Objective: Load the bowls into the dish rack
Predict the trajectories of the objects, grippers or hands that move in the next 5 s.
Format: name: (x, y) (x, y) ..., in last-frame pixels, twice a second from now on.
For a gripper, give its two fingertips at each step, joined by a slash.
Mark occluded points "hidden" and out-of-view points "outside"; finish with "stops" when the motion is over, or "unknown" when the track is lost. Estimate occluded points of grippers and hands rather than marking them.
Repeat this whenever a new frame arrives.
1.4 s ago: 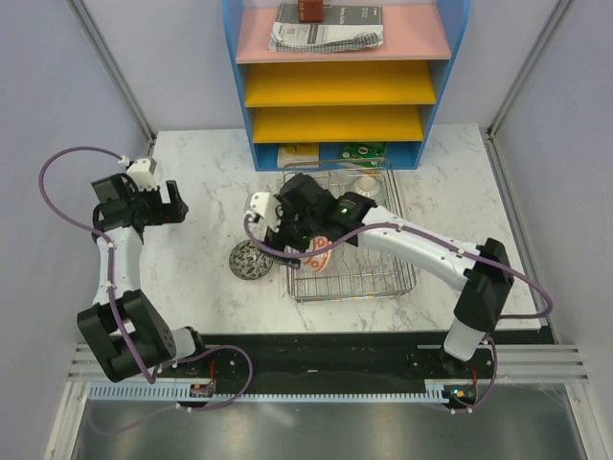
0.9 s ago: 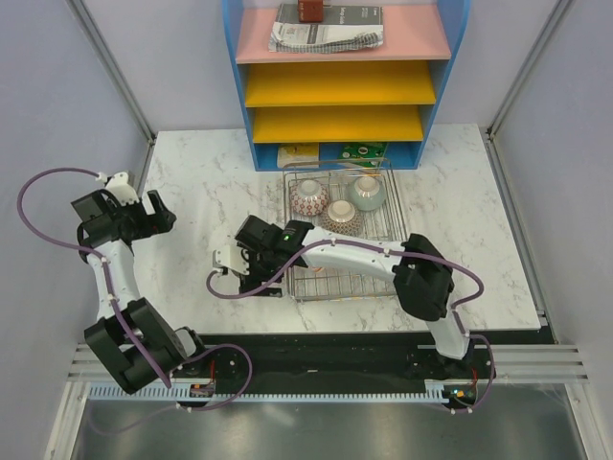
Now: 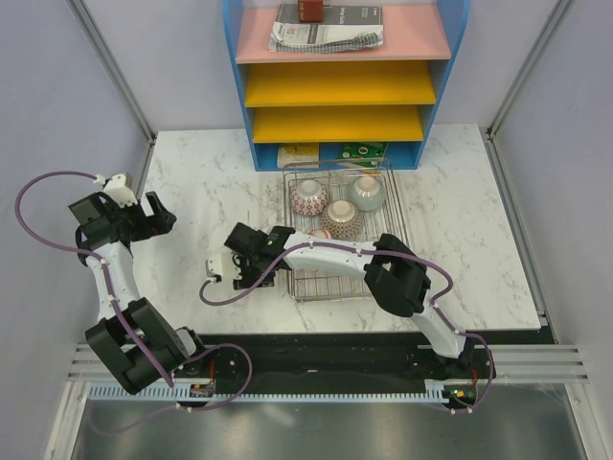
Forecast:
pink patterned bowl with dark floral interior: hidden hidden hidden hidden (274, 164) (296, 180) (331, 205) (352, 220) (360, 226) (362, 233) (360, 234)
robot's right gripper: (260, 285)/(257, 271) (258, 280)/(257, 278) (257, 278)/(256, 277) (246, 276)/(246, 274) (243, 215)/(243, 214) (299, 171)/(300, 171) (337, 194)/(337, 194) (356, 217)/(356, 218) (362, 225)/(362, 225) stops

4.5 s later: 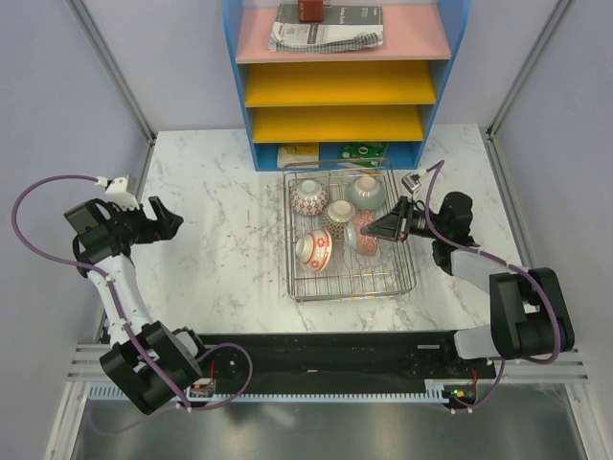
pink patterned bowl with dark floral interior: (362, 233) (361, 234) (360, 236) (362, 238) (363, 238) (364, 238) (369, 241) (374, 245) stops
robot's left gripper: (152, 220)/(181, 218) (152, 220)/(181, 218) (152, 220)/(181, 218) (152, 220)/(181, 218) (152, 220)/(181, 218) (153, 220)/(181, 218) (154, 222)/(183, 220) (156, 224)/(184, 222) (158, 224)/(186, 223) (159, 225)/(187, 224) (181, 220)/(210, 225)
robot's right gripper: (362, 231)/(362, 231) (360, 229)/(360, 229) (359, 234)/(359, 234) (360, 235)/(360, 235) (361, 238)/(363, 239) (361, 239)/(369, 241) (363, 238)/(372, 240) (365, 236)/(376, 239) (371, 228)/(387, 229) (382, 216)/(403, 215) (401, 199)/(429, 195)

